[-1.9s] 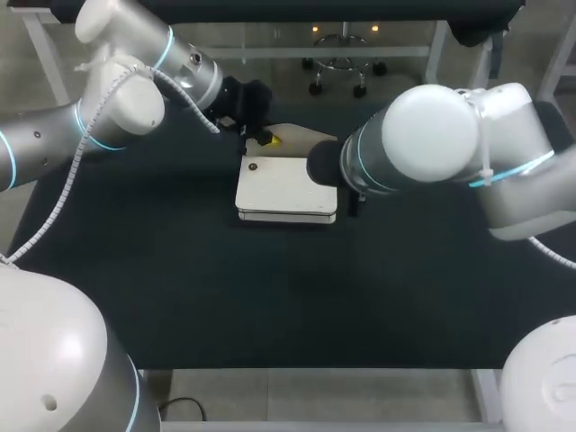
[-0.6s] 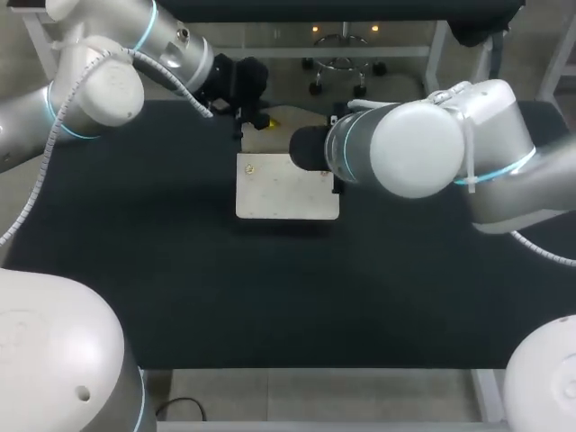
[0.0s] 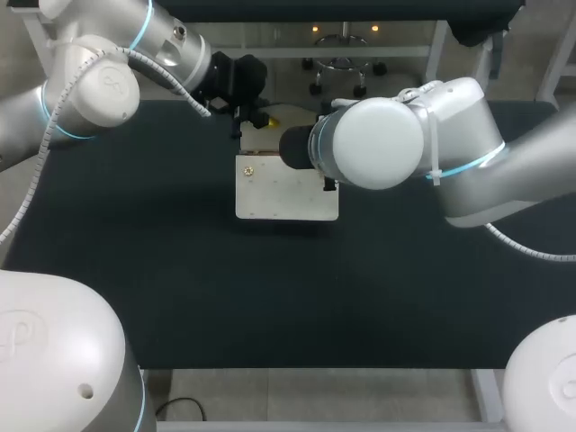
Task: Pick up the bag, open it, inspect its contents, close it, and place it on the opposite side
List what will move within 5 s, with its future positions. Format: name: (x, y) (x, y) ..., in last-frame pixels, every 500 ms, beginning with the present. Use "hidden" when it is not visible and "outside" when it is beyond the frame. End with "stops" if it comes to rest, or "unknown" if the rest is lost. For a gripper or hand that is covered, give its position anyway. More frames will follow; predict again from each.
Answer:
white handbag: (287, 165) (287, 164) (288, 162) (288, 161) (289, 161) (288, 154) (289, 152) (288, 149) (287, 141) (285, 154) (283, 159)
robot's right gripper: (321, 143) (316, 143) (317, 150) (317, 160) (315, 152) (313, 161) (314, 156) (312, 162) (314, 162) (310, 159) (310, 150)

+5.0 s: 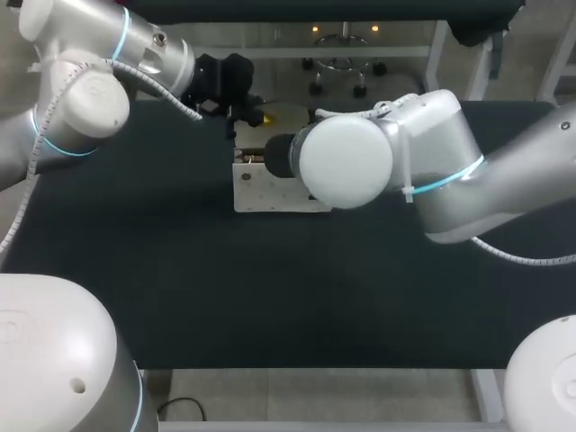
robot's right gripper: (310, 150) (315, 147) (311, 147) (309, 153) (309, 158) (308, 158) (308, 162) stops

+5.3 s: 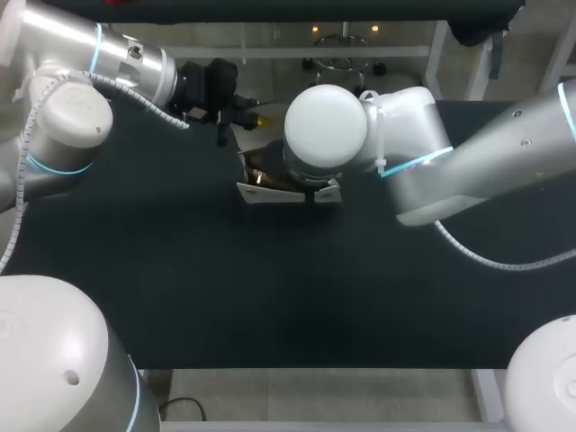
white handbag: (286, 154) (286, 153) (286, 162) (283, 168) (279, 172) (276, 176) (273, 180) (270, 184) (266, 188) (261, 193) (259, 194)
robot's left gripper: (264, 117) (264, 118) (266, 120) (265, 123) (262, 126) (260, 130) (259, 144) (257, 146) (250, 154) (248, 159) (249, 160)
robot's right gripper: (308, 166) (307, 163) (306, 151) (307, 145) (309, 146) (317, 166) (314, 177) (312, 182) (289, 211) (289, 219) (293, 218)

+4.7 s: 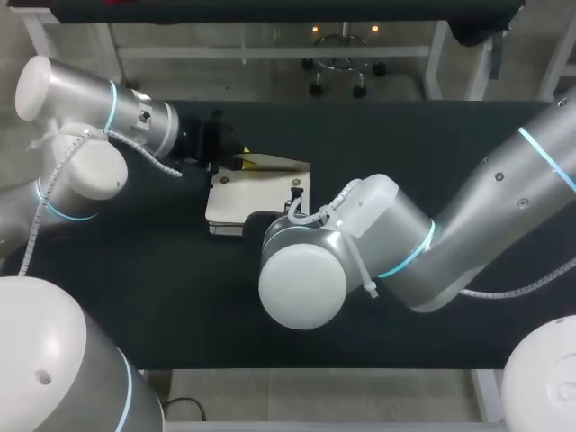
robot's left gripper: (248, 160) (248, 162) (251, 163) (251, 165) (250, 167) (248, 183) (248, 171) (246, 170) (243, 189) (242, 197) (242, 190)

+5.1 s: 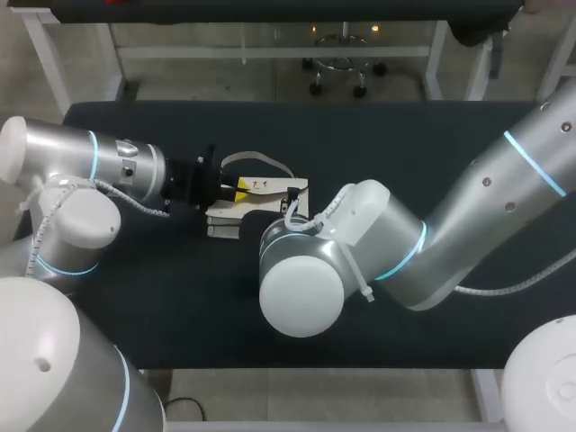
robot's left gripper: (243, 190) (243, 192) (243, 193) (238, 189) (242, 182) (239, 176) (231, 175) (219, 175) (207, 175) (209, 173) (210, 160)
robot's right gripper: (287, 215) (287, 215) (287, 215) (284, 214) (286, 215) (285, 216) (281, 213) (283, 202) (299, 179) (305, 172) (319, 162)

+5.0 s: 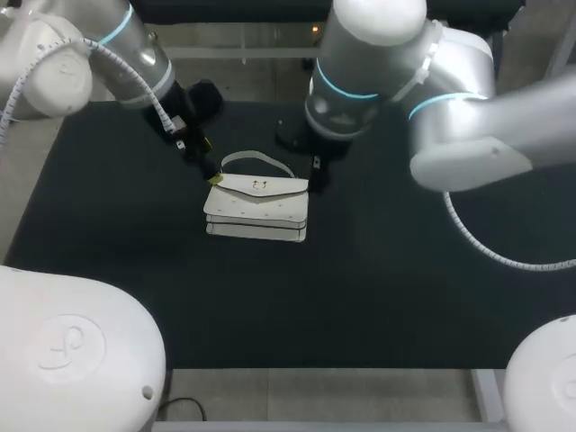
robot's left gripper: (211, 161) (212, 165) (211, 168) (196, 165) (199, 175) (202, 180) (204, 177) (208, 182) (212, 179) (217, 181) (218, 182)
robot's right gripper: (317, 164) (320, 161) (323, 166) (326, 164) (327, 172) (320, 180) (318, 185) (316, 190) (304, 192) stops

